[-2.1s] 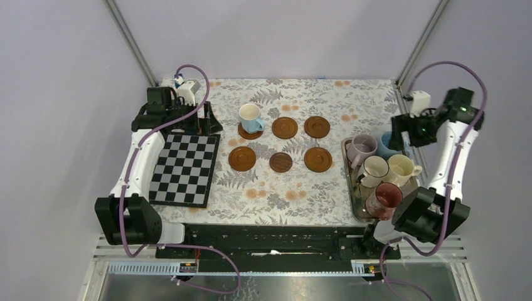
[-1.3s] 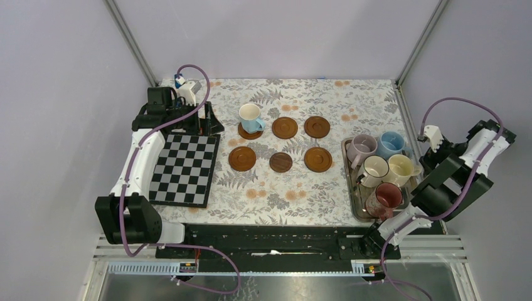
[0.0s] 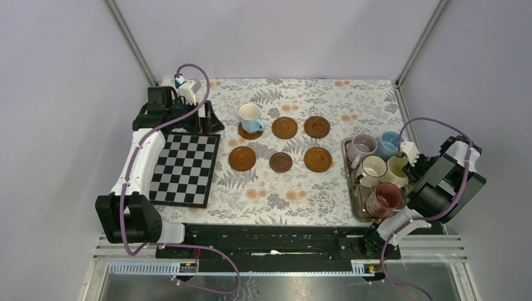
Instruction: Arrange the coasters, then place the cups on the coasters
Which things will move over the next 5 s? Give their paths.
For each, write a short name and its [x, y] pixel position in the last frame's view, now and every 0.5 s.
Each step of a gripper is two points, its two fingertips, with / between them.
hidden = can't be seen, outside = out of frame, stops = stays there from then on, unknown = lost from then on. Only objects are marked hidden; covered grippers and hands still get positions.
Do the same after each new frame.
pale yellow mug: [398, 171] [399, 172] [404, 171] [411, 156] [394, 126] [351, 102] [306, 104] [287, 113] [284, 118] stops
robot's right gripper: [409, 184]/[413, 177] [412, 185]/[414, 182] [421, 180]/[423, 177] [425, 169]/[428, 166] [409, 136]/[413, 134] [360, 107]/[364, 105] [314, 112]/[317, 110] [295, 120]/[298, 118] [293, 124]/[296, 122] stops

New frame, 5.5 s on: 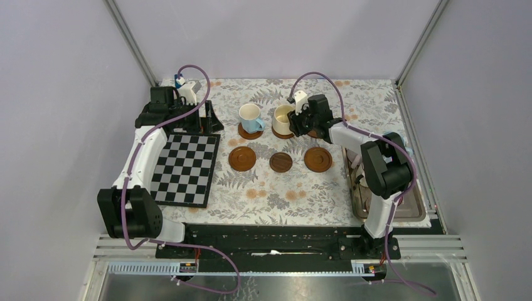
robot's right gripper: [290, 129]/[296, 124] [292, 130]/[297, 126] [293, 131]/[296, 129] [290, 134]/[297, 130] [291, 132]/[306, 121] [363, 126]/[381, 115] [403, 151]/[420, 140] [407, 160]/[419, 147] [400, 159]/[407, 147] [401, 160]/[402, 157] [407, 160]/[410, 158]

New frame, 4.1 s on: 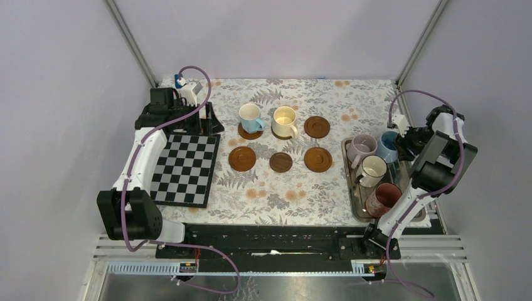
solid blue mug: [389, 146] [390, 148] [398, 146] [395, 129] [367, 98] [330, 108] [317, 117] stops
robot's right gripper: [399, 159]/[404, 150] [401, 161]/[403, 158] [412, 157]/[415, 155] [412, 140]/[415, 138] [370, 104]/[374, 102] [335, 118]/[339, 116] [325, 124]/[328, 122] [324, 125]/[328, 124] [324, 126]/[328, 125] stops

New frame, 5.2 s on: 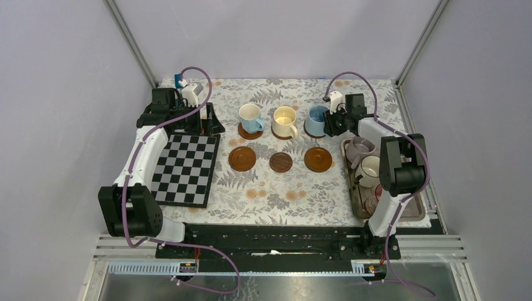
robot's right gripper: [324, 131]/[329, 129] [323, 133]/[329, 130] [323, 133]/[327, 131] [321, 135]/[329, 130] [326, 123]/[342, 113] [362, 146]/[382, 142] [360, 155]/[381, 155] [354, 158]/[373, 156] [355, 160]/[370, 160] [361, 159]/[372, 159] [363, 157]/[369, 158]

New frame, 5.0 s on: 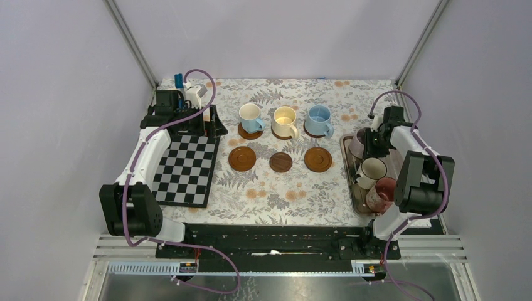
lilac mug: [362, 144] [363, 142] [364, 140] [362, 138] [353, 132] [334, 135] [321, 147] [321, 152] stops
robot's right gripper: [363, 157]/[369, 157] [366, 155]/[370, 155] [370, 149]/[374, 149] [370, 142]/[374, 142] [361, 140]/[365, 140] [335, 142]/[338, 140] [330, 155]/[333, 153] [328, 158]/[331, 155] [327, 162]/[333, 158] [327, 167]/[332, 162] [325, 169]/[335, 160]

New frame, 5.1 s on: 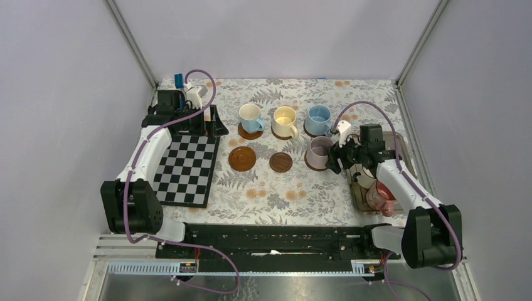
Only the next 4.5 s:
white mug with black rim: [372, 172] [372, 172] [372, 172] [372, 172] [372, 172] [372, 172] [370, 172] [360, 147] hidden hidden
robot's left gripper: [211, 129]/[228, 131] [210, 130]/[228, 131] [211, 130]/[228, 132] [211, 130]/[228, 132] [211, 130]/[228, 132] [211, 130]/[228, 132] [212, 131]/[229, 133] [212, 131]/[229, 133] [209, 129]/[226, 130] [203, 128]/[219, 126]
robot's right gripper: [325, 165]/[337, 155] [334, 155]/[347, 145] [359, 173]/[374, 163] [357, 172]/[361, 156] [356, 183]/[354, 166] [357, 184]/[352, 171] [359, 179]/[357, 176] [362, 153]/[361, 150] [320, 128]/[318, 125] [281, 156]/[278, 154]

